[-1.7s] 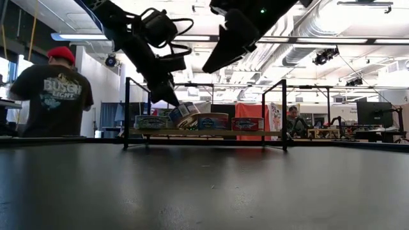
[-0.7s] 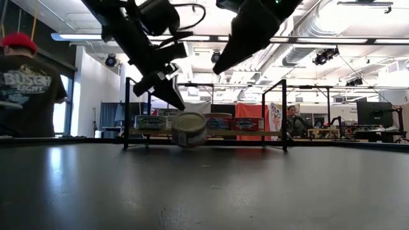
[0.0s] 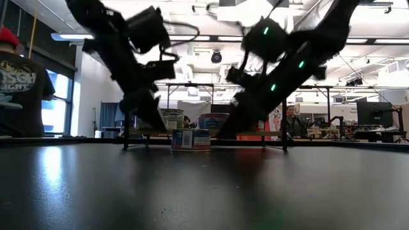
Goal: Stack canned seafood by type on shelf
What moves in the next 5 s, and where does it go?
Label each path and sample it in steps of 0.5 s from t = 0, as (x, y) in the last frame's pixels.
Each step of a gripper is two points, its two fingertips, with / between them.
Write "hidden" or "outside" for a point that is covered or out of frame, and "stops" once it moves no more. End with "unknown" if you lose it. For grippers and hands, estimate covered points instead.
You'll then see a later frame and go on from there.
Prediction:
blue tuna can: (191, 140) (197, 131) (202, 125) (199, 131) (199, 131) (200, 131) (200, 130) (198, 119) (205, 81) (212, 100) (212, 104)
left gripper: (166, 133)/(167, 130) (173, 141)/(175, 137) (181, 146)/(183, 141) (190, 138)/(191, 134) (173, 129)/(176, 125) (190, 141)/(190, 136) (182, 121)/(183, 115) (137, 98)/(141, 93) (126, 98)/(130, 93) stops
right gripper: (215, 136)/(219, 139) (212, 120)/(217, 124) (206, 106)/(214, 112) (189, 102)/(207, 107) (194, 98)/(204, 105) (202, 126)/(206, 131) (203, 125)/(204, 133) (205, 113)/(203, 123) (213, 73)/(215, 83) (219, 93)/(220, 105) (219, 97)/(221, 112)

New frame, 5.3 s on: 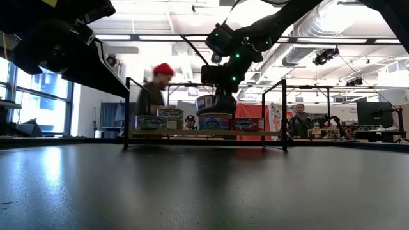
green seafood can: (151, 123) (151, 123) (151, 123) (151, 123) (151, 123) (161, 123) stops
left gripper: (127, 98)/(130, 93) (127, 98)/(130, 93) (127, 74)/(130, 69) (127, 33)/(130, 29) outside outside outside (88, 37)/(91, 31) (110, 68)/(113, 63) outside (102, 133)/(109, 128)
right gripper: (219, 98)/(222, 112) (219, 97)/(219, 109) (200, 90)/(200, 98) (168, 79)/(171, 82) (158, 107)/(162, 110) (168, 112)/(171, 115) (169, 104)/(172, 106) (199, 102)/(202, 105) (256, 142)/(259, 146) (261, 142)/(265, 148) (252, 134)/(255, 139)

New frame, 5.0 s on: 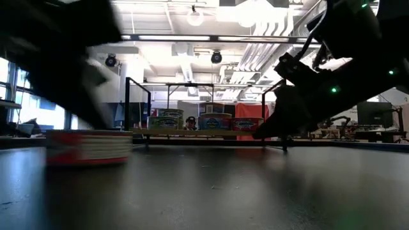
red salmon can: (89, 148) (146, 144) (151, 144) (170, 144) (178, 144) (183, 145) (191, 145) (201, 136) (212, 125) (212, 123) (212, 120)
left gripper: (102, 133)/(109, 128) (128, 135)/(137, 130) (130, 149)/(137, 134) (159, 136)/(161, 128) (160, 125)/(166, 120) (165, 133)/(170, 126) (179, 140)/(183, 133) (193, 130)/(196, 124) (206, 115)/(210, 111) (206, 114)/(214, 103) (206, 113)/(217, 96)
right gripper: (252, 134)/(255, 139) (250, 133)/(253, 139) (250, 133)/(253, 139) (250, 133)/(253, 139) (243, 129)/(247, 135) (229, 118)/(234, 124) (215, 104)/(222, 112) (217, 104)/(221, 124) (223, 107)/(223, 142) (227, 106)/(225, 134) (232, 106)/(226, 126)

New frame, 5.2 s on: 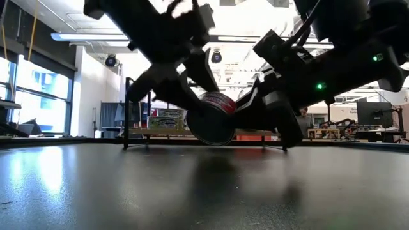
red salmon can: (212, 119) (212, 118) (233, 75) (247, 102) (247, 106) (247, 109) (246, 109) (242, 111) (244, 113) stops
left gripper: (206, 113)/(219, 93) (208, 114)/(214, 93) (224, 73)/(229, 57) (242, 107)/(249, 95) (242, 114)/(248, 101) (242, 117)/(248, 104) (240, 116)/(245, 104) (234, 116)/(238, 106) (228, 108)/(232, 103) (222, 101)/(225, 99) (170, 94)/(174, 90)
right gripper: (233, 105)/(227, 123) (234, 102)/(229, 121) (303, 62)/(302, 74) (300, 68)/(296, 79) (298, 72)/(294, 83) (293, 79)/(290, 89) (286, 88)/(283, 98) (286, 89)/(283, 98) (287, 92)/(284, 102) (289, 95)/(286, 105) (294, 103)/(296, 110)

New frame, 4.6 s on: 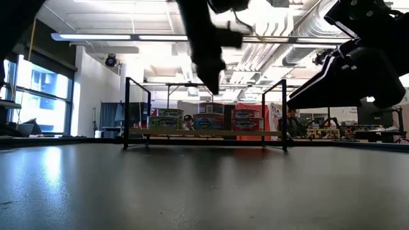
blue can with red stripe: hidden hidden hidden hidden hidden hidden hidden (408, 146) (315, 145) (285, 144) (276, 144)
left gripper: (215, 95)/(219, 93) (158, 94)/(162, 89) (134, 107)/(139, 101) (139, 106)/(143, 99) (143, 104)/(147, 97) (148, 102)/(151, 95) (148, 102)/(151, 95) (148, 102)/(151, 95) (151, 97)/(155, 91) (177, 98)/(181, 92) (210, 102)/(214, 95)
right gripper: (289, 96)/(286, 106) (296, 105)/(298, 111) outside outside outside outside (381, 45)/(385, 49) (392, 60)/(396, 64) (280, 99)/(284, 103) (290, 103)/(294, 109) (339, 98)/(343, 104)

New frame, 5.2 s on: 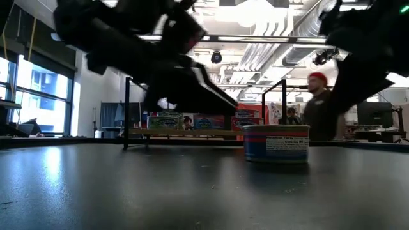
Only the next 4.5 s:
blue can with red stripe: (276, 144) (226, 144) (201, 142) (202, 135) (202, 127) (202, 123) (202, 131) (202, 139) (207, 137) (212, 123)
left gripper: (235, 115)/(239, 106) (226, 125)/(238, 109) (198, 85)/(210, 70) (196, 92)/(205, 81) (193, 100)/(200, 92) (190, 108)/(196, 102) (187, 122)/(193, 113) (184, 135)/(190, 124) (191, 131)/(196, 124) (197, 117)/(202, 111)
right gripper: (321, 109)/(328, 116) (242, 123)/(251, 127) (280, 125)/(284, 130) (296, 121)/(300, 126) (311, 117)/(316, 122) (323, 113)/(328, 118) (320, 110)/(325, 115) (317, 107)/(322, 111) stops

